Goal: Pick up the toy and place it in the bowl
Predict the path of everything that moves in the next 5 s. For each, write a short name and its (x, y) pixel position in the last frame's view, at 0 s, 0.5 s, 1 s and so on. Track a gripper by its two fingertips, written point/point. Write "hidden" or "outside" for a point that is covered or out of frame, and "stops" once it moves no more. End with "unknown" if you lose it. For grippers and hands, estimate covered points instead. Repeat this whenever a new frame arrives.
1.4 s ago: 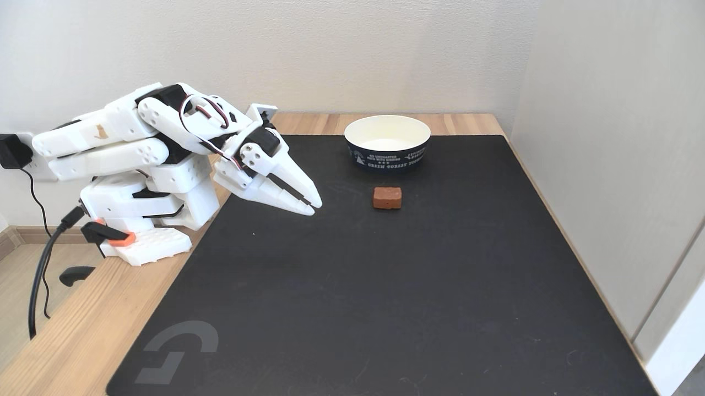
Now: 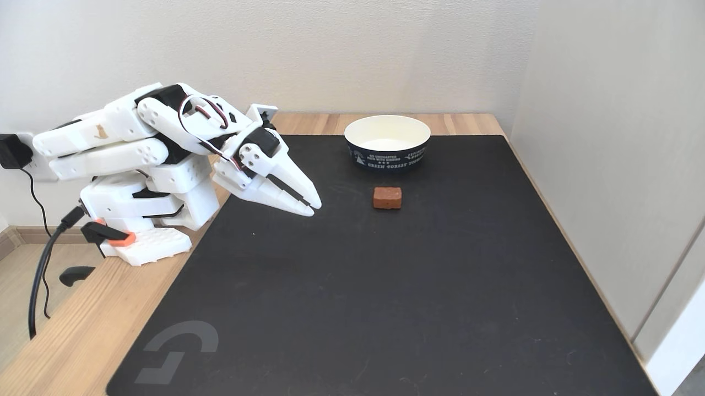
small brown toy block: (387, 198) (387, 198) (387, 198) (387, 198) (387, 198) (387, 198) (387, 198) (392, 198) (411, 126) (405, 125) (409, 139)
gripper: (314, 210)/(314, 210) (314, 210)/(314, 210) (316, 211)/(338, 183) (306, 181)/(335, 153) (360, 178)/(402, 175) (365, 199)/(403, 206) (367, 209)/(404, 215) (374, 207)/(381, 208) (417, 111)/(423, 107) (397, 137)/(404, 134) (407, 88)/(412, 84)

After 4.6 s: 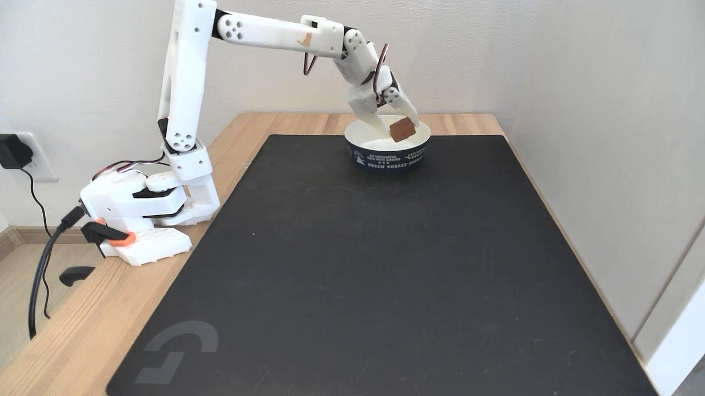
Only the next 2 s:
small brown toy block: (402, 130) (411, 141) stops
gripper: (396, 137)/(408, 131) (402, 87)/(404, 86) (336, 162)/(337, 161) (315, 207)/(315, 207) (315, 207)/(315, 207)

